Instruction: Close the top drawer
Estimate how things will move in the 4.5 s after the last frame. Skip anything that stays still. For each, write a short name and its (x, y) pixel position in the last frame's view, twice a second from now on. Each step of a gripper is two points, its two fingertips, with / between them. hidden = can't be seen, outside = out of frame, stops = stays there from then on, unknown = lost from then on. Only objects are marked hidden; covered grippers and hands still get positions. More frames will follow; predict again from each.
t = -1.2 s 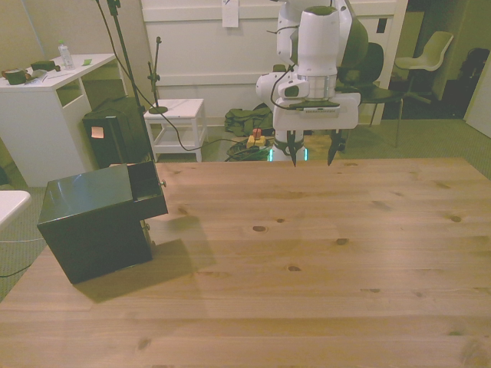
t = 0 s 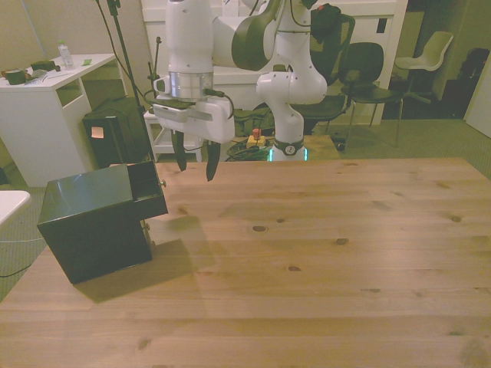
black drawer with metal knob: (136, 192) (136, 192) (136, 192) (136, 192) (136, 192) (132, 192) (125, 194) (119, 195) (112, 196) (110, 197)
gripper: (186, 168)/(210, 177) (175, 173)/(198, 184) (174, 173)/(188, 181) (173, 173)/(177, 176) (166, 172)/(166, 172) (160, 173)/(160, 173) (151, 174)/(151, 174) (145, 174)/(145, 174) (137, 174)/(137, 174) (136, 174)/(136, 174)

